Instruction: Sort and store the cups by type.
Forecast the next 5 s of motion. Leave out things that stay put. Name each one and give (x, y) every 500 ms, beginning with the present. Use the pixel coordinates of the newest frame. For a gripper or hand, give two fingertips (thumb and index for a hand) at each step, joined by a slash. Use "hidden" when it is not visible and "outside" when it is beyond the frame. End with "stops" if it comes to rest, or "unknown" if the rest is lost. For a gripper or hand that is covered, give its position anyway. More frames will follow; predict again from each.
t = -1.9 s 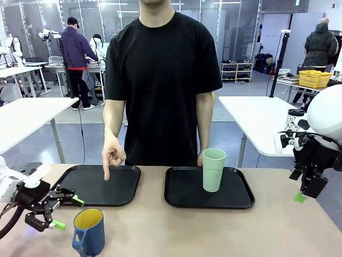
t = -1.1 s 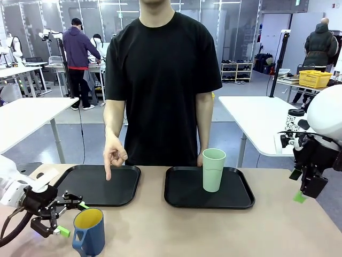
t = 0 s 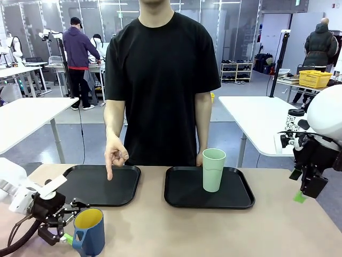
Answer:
blue mug with yellow interior: (89, 232) (92, 231) (94, 231) (92, 232) (94, 230) (83, 210) (72, 190) (74, 181) (76, 172) (79, 163) (85, 152)
hand on the left: (126, 157)/(110, 179) (126, 158)/(109, 179) (125, 157)/(108, 178) (125, 156)/(108, 177) (125, 155)/(108, 176) (126, 161)/(115, 175) (127, 168)/(122, 173) stops
robot's left gripper: (77, 243)/(97, 221) (86, 239)/(105, 217) (88, 241)/(108, 219) (89, 247)/(109, 225) (97, 241)/(110, 227) (93, 235)/(109, 218) (75, 201)/(89, 183) (72, 193)/(84, 176) (74, 192)/(86, 176) (84, 169)/(93, 157) (90, 156)/(97, 146)

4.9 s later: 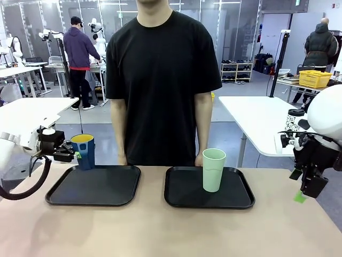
blue mug with yellow interior: (84, 151) (87, 155) (88, 162) (89, 167) (89, 169) stops
robot's left gripper: (89, 156)/(96, 146) (92, 160)/(99, 151) (92, 167)/(99, 158) (94, 174)/(101, 164) (92, 178)/(100, 167) (91, 179)/(100, 166) (88, 179)/(98, 166) (82, 179)/(91, 165) (72, 180)/(80, 166) (51, 174)/(55, 159) (45, 177)/(46, 161)

